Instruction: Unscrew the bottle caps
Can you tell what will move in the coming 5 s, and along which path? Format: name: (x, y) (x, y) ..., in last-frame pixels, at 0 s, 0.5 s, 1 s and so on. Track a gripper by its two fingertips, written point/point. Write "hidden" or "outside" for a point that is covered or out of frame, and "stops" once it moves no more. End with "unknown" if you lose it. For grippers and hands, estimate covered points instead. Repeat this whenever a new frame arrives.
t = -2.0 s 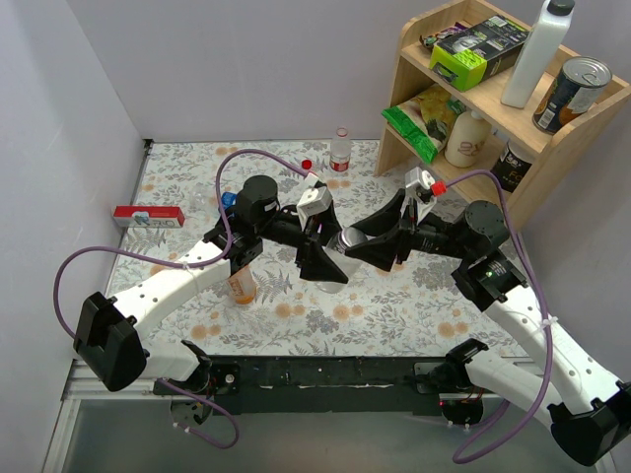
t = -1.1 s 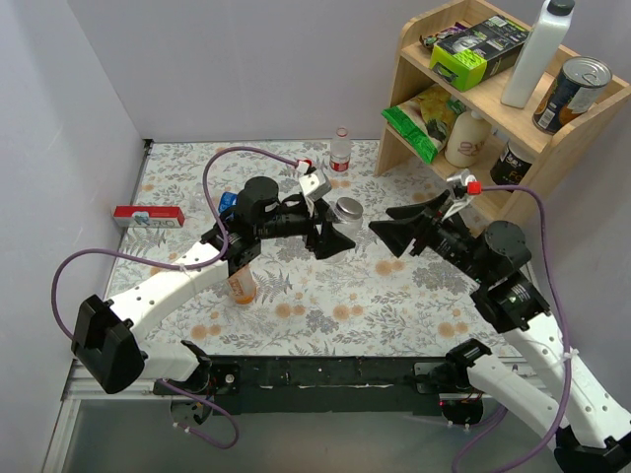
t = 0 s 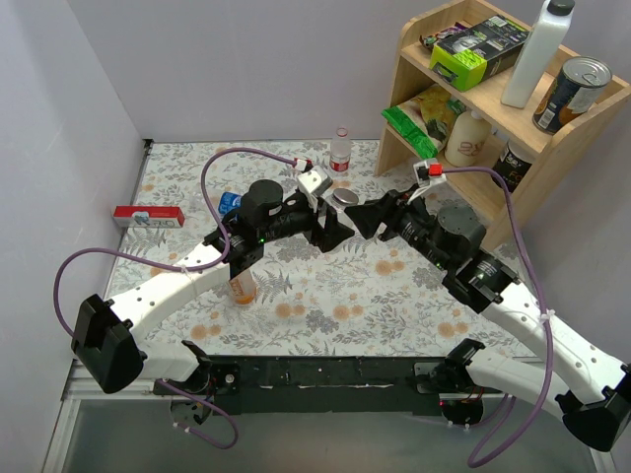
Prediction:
clear plastic jar: (336, 218) (338, 220) (340, 221) (342, 225) (345, 243) (346, 250) (324, 207) (277, 180) (288, 182) (299, 185) (301, 186)
silver jar lid: (345, 197) (348, 199) (349, 200) (351, 203) (355, 217) (361, 221) (383, 195) (343, 229) hidden hidden hidden
robot's left gripper: (338, 211)/(354, 230) (340, 214)/(356, 233) (343, 216)/(358, 236) (342, 216)/(359, 236) (352, 227)/(362, 250) (359, 246)/(357, 271) (323, 203)/(340, 219) (267, 172)/(294, 179) (275, 175)/(302, 184) (285, 180)/(312, 191) (288, 181)/(315, 192)
robot's right gripper: (347, 207)/(364, 202) (343, 206)/(360, 201) (341, 205)/(358, 200) (341, 204)/(356, 200) (352, 214)/(363, 205) (356, 233)/(360, 215) (379, 198)/(392, 186) (337, 233)/(353, 226) (312, 245)/(327, 240) (296, 234)/(312, 230) (297, 217)/(313, 216)

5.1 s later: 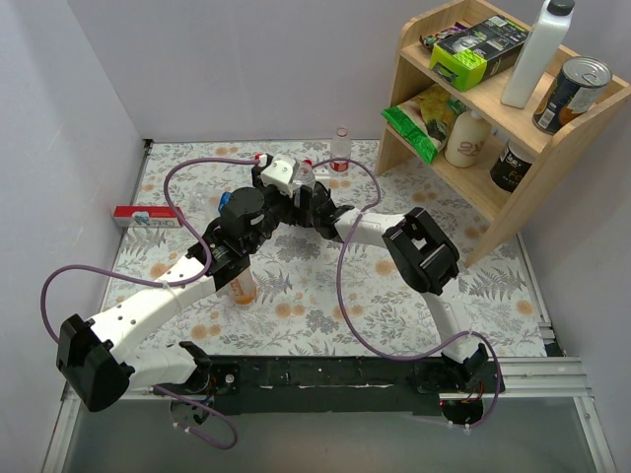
clear plastic jar: (302, 186) (302, 186) (313, 202) (327, 224) (334, 235) (333, 236) (333, 236) (333, 236) (335, 237) (346, 227) (360, 194)
robot's left gripper: (288, 181)/(315, 192) (288, 181)/(315, 193) (293, 185)/(319, 199) (332, 216)/(345, 241) (339, 226)/(350, 252) (339, 226)/(350, 252) (338, 229)/(349, 254) (338, 229)/(349, 254) (337, 229)/(349, 255) (331, 218)/(350, 250) (290, 192)/(319, 211)
robot's right gripper: (300, 215)/(316, 214) (295, 212)/(318, 210) (316, 226)/(341, 222) (374, 191)/(400, 186) (345, 206)/(361, 201) (345, 209)/(365, 199) (333, 225)/(356, 214) (334, 225)/(357, 213) (333, 226)/(347, 219) (350, 208)/(368, 203) (354, 179)/(371, 175)

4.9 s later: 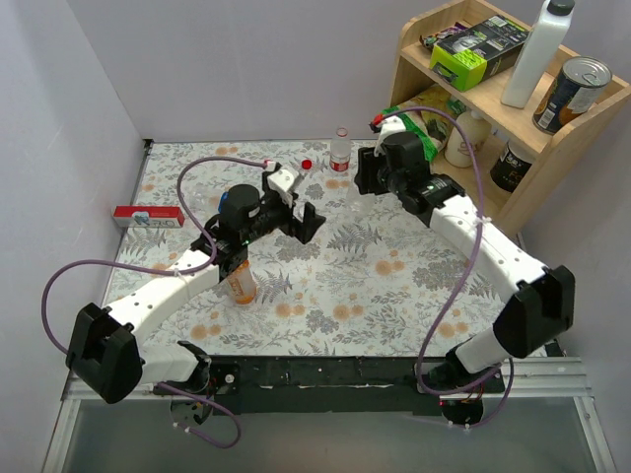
clear plastic jar: (362, 193) (345, 202) (341, 201) stops
orange drink bottle: (238, 276) (238, 276) (238, 276) (238, 276) (238, 276) (238, 276) (238, 276) (238, 278) (313, 262) (343, 254) (320, 257)
robot's left gripper: (299, 197)/(326, 218) (268, 183)/(302, 196) (269, 182)/(304, 195) (273, 181)/(307, 195) (247, 154)/(282, 157) (200, 188)/(233, 180) (199, 196)/(232, 188) (199, 195)/(232, 187) (246, 190)/(273, 189) (311, 220)/(323, 242) (328, 245)/(339, 271)
robot's right gripper: (357, 179)/(375, 175) (337, 190)/(353, 186) (333, 185)/(348, 180) (328, 187)/(353, 180) (332, 171)/(360, 165) (239, 241)/(261, 223) (219, 248)/(241, 231) (227, 253)/(233, 248) (309, 241)/(318, 236) (359, 223)/(369, 219) (333, 226)/(340, 222)

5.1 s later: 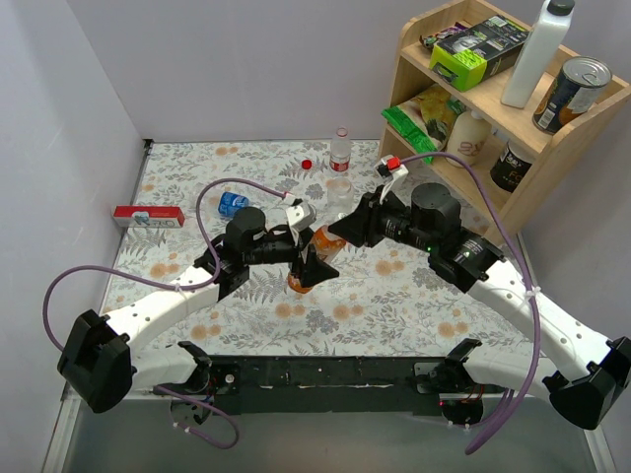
orange drink bottle: (315, 257) (316, 255) (317, 253) (317, 253) (317, 253) (318, 267) (317, 276) (321, 264) (324, 255) stops
white bottle cap: hidden (339, 212) (339, 209) (339, 210) (339, 210) (344, 227) (346, 238) (347, 225) (349, 216) (344, 209) (345, 213)
robot's left gripper: (330, 248)/(339, 271) (332, 251)/(337, 261) (333, 251)/(338, 260) (333, 251)/(338, 261) (333, 252)/(339, 261) (340, 271)/(340, 282) (339, 286)/(336, 297) (341, 268)/(342, 279) (339, 254)/(344, 265) (332, 246)/(340, 255) (333, 250)/(340, 259)
robot's right gripper: (331, 225)/(338, 221) (329, 220)/(346, 211) (334, 212)/(350, 206) (331, 211)/(342, 206) (332, 210)/(340, 207) (339, 231)/(342, 222) (339, 249)/(339, 236) (342, 253)/(350, 226) (353, 226)/(371, 213) (332, 218)/(352, 212) (338, 209)/(354, 206)

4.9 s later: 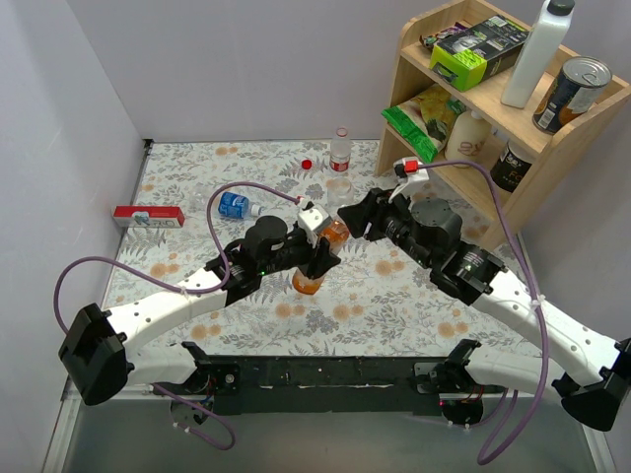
orange drink bottle: (321, 252) (321, 252) (322, 258) (320, 268) (318, 258) (310, 245) (308, 242) (309, 243) (310, 243) (314, 251) (317, 265)
white bottle cap: (345, 213) (344, 212) (345, 217) (344, 226) (342, 217) (333, 202) (328, 199) (329, 199) (330, 199) (335, 206) (340, 222)
robot's left gripper: (333, 250)/(341, 259) (333, 249)/(341, 258) (340, 257)/(344, 267) (342, 276)/(341, 288) (336, 259)/(339, 270) (320, 238)/(328, 247) (319, 239)/(328, 247) (320, 239)/(328, 248) (320, 238)/(329, 247) (326, 243)/(334, 253) (337, 268)/(339, 279)
robot's right gripper: (339, 209)/(355, 206) (340, 208)/(349, 206) (340, 212)/(346, 206) (338, 236)/(338, 224) (336, 233)/(343, 207) (338, 206)/(352, 200) (321, 204)/(338, 199) (318, 199)/(334, 195) (323, 196)/(332, 194) (332, 201)/(338, 197) (337, 223)/(338, 214)

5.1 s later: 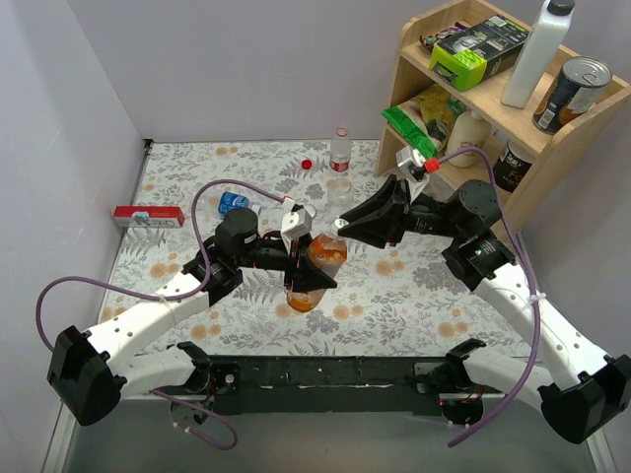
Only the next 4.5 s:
orange drink bottle: (317, 269) (320, 273) (317, 253) (313, 241) (312, 242) (313, 242) (313, 243) (316, 249) (318, 268) (319, 272)
white bottle cap: (341, 226) (345, 232) (338, 208) (330, 195) (330, 195) (330, 195) (330, 196) (333, 201) (342, 224) (345, 230)
robot's left gripper: (338, 272)/(338, 284) (341, 280)/(339, 292) (337, 255)/(341, 266) (324, 236)/(332, 245) (326, 237)/(334, 246) (326, 238)/(334, 247) (326, 238)/(334, 247) (329, 244)/(337, 253) (339, 269)/(340, 281) (339, 283)/(337, 294)
robot's right gripper: (338, 228)/(339, 218) (340, 238)/(342, 215) (359, 200)/(373, 186) (325, 207)/(344, 198) (323, 201)/(340, 193) (321, 198)/(334, 192) (323, 198)/(335, 192) (328, 198)/(336, 193) (335, 226)/(336, 216) (337, 241)/(336, 228)

